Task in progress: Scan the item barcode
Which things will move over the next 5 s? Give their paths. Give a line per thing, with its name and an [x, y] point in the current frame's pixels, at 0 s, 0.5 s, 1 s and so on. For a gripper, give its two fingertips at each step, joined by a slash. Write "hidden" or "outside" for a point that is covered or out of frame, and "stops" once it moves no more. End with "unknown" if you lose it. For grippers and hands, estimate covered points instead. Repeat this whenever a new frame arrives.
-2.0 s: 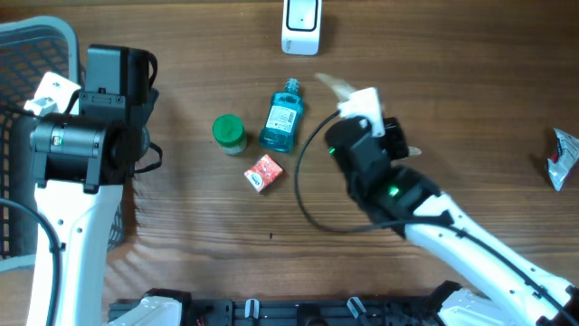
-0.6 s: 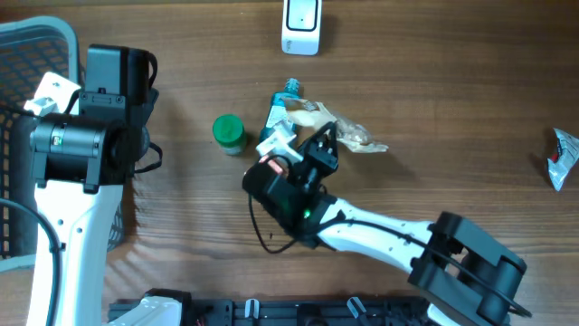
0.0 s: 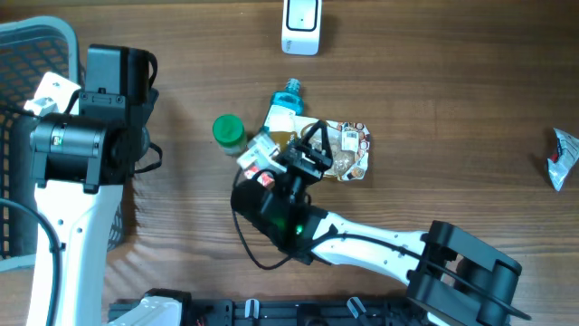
cream and brown snack pouch: [319, 147] [319, 147] [319, 147] [319, 147] [319, 147] [319, 147] [319, 147] [319, 147] [319, 147] [312, 145] [300, 141]
robot's right gripper: [299, 136]/[323, 122] [307, 97]/[360, 108] [411, 63]/[444, 54] [489, 76]/[507, 36] [414, 121]/[451, 97] [353, 159]/[392, 159] [344, 156]/[378, 173] [338, 156]/[362, 174] [341, 166]/[354, 178] [336, 153]/[352, 168] [340, 163]/[341, 165]

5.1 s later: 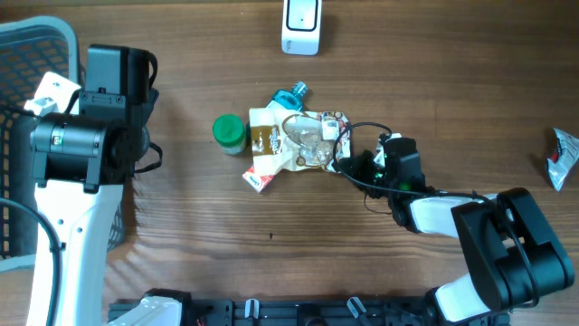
cream and brown snack pouch: [298, 140] [294, 137] [293, 140] [293, 143] [298, 154] [302, 162] [305, 162] [306, 162] [309, 161] [312, 159] [315, 157]
robot's left gripper: [98, 147]/[125, 93] [98, 147]/[125, 93] [97, 147]/[125, 93] [105, 123]/[128, 69] [199, 136]/[231, 97] [256, 154]/[292, 126] [261, 194]/[298, 170] [279, 189]/[307, 173] [267, 220]/[296, 200] [266, 199]/[292, 181] [276, 186]/[298, 170]
robot's right gripper: [341, 162]/[341, 163] [337, 152]/[337, 152] [337, 153]/[337, 153] [338, 153]/[338, 153] [350, 148]/[350, 148] [339, 161]/[362, 165] [344, 178]/[370, 197] [358, 177]/[381, 196] [356, 179]/[376, 196] [356, 176]/[375, 199] [357, 174]/[374, 197]

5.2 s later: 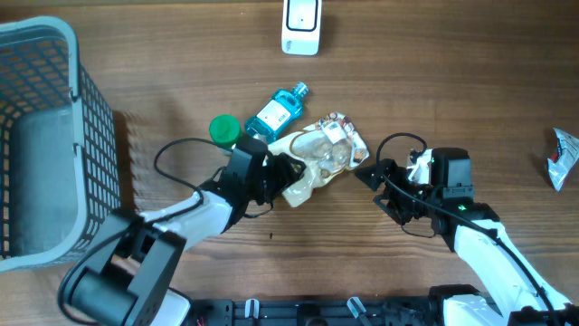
cream and brown snack pouch: [316, 157] [322, 153] [327, 152] [325, 151] [322, 145] [326, 141] [325, 142] [326, 140] [330, 132] [349, 123] [352, 112]
robot's left gripper: [287, 180]/[304, 167] [299, 176]/[300, 174] [309, 171]/[309, 171] [309, 180]/[309, 180] [313, 179]/[313, 179] [323, 173]/[323, 173] [325, 181]/[325, 181] [326, 184]/[326, 184] [314, 191]/[330, 165] [302, 149]/[315, 125] [286, 83]/[302, 60]
robot's right gripper: [357, 173]/[374, 198] [359, 170]/[375, 200] [362, 159]/[377, 187] [349, 137]/[356, 157] [340, 138]/[350, 153] [340, 146]/[346, 161] [329, 146]/[336, 160] [328, 157]/[329, 158] [331, 144]/[332, 144] [353, 137]/[354, 138] [357, 133]/[357, 132]

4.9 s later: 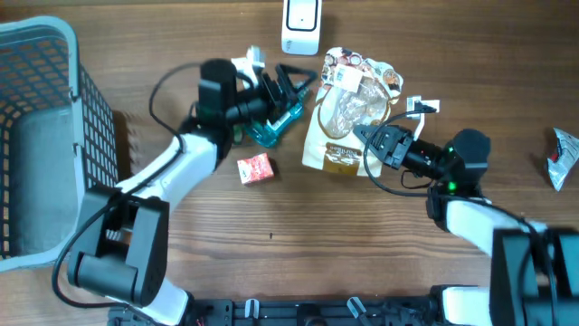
cream and brown snack pouch: [350, 113] [359, 107] [361, 77] [360, 32] [362, 10] [337, 17] [329, 28] [333, 28] [339, 22] [336, 26] [333, 34]
robot's left gripper: [297, 94]/[313, 72] [252, 71]/[266, 47] [248, 60]/[260, 36] [230, 51]/[237, 24] [227, 54]/[239, 31] [218, 66]/[236, 45] [212, 81]/[234, 59] [210, 85]/[233, 63] [209, 87]/[232, 64] [210, 92]/[233, 69] [210, 99]/[234, 74]
robot's right gripper: [356, 131]/[357, 130] [364, 130]/[364, 129] [370, 105]/[370, 104] [350, 20]/[353, 20] outside [330, 11]/[332, 8] [323, 30]/[324, 27] [327, 28]/[329, 25] [332, 22]/[333, 19] [330, 30]/[332, 27] [329, 36]/[331, 33]

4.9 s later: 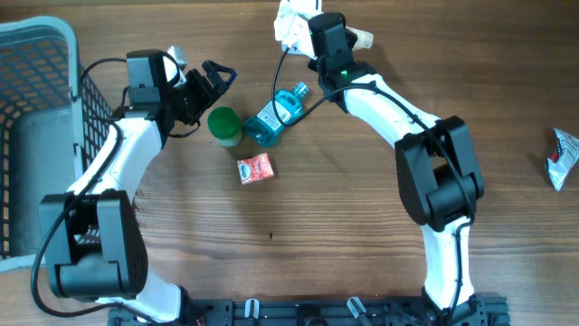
cream and brown snack pouch: [333, 34] [334, 34] hidden [475, 23] [555, 162] [570, 118] [556, 195] [555, 205] stops
green-lidded jar: [224, 127] [225, 127] [226, 127] [230, 129] [237, 137] [248, 148] stops
robot's left gripper: [210, 98]/[234, 74] [211, 100]/[234, 76] [212, 112]/[235, 86] [213, 122]/[236, 95] [220, 126]/[243, 99] [237, 129]/[262, 104] [237, 129]/[263, 105] [222, 110]/[249, 89] [170, 86]/[206, 64] [148, 96]/[189, 75] [143, 100]/[185, 78]
robot's right gripper: [329, 36]/[331, 33] [334, 29]/[335, 26] outside [461, 37]/[466, 38] [552, 176]/[555, 181] [540, 140]/[542, 144] [557, 155]/[573, 179] [510, 78]/[548, 114] [308, 130]/[355, 124] [266, 180]/[307, 165] [243, 171]/[284, 157]

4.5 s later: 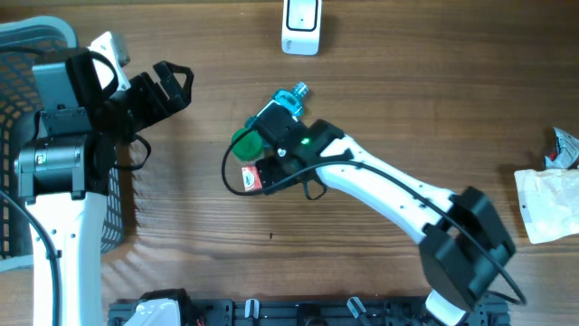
small red packet: [259, 176] [259, 176] [259, 176] hidden hidden [260, 180] [274, 183] [307, 161] [316, 163] hidden [296, 22]
robot's left gripper: [148, 96]/[189, 75] [143, 100]/[185, 78] [140, 100]/[183, 78] [137, 101]/[181, 78] [138, 102]/[181, 80] [138, 105]/[182, 82] [139, 110]/[182, 88] [141, 120]/[184, 97] [142, 128]/[185, 104] stops
robot's right gripper: [266, 180]/[307, 165] [243, 171]/[284, 157] [234, 170]/[274, 154] [240, 180]/[277, 163] [246, 178]/[278, 166] [251, 180]/[277, 171] [253, 182]/[283, 177] [294, 150]/[321, 165] [297, 151]/[323, 169] [283, 65]/[307, 69] [283, 13]/[311, 4]

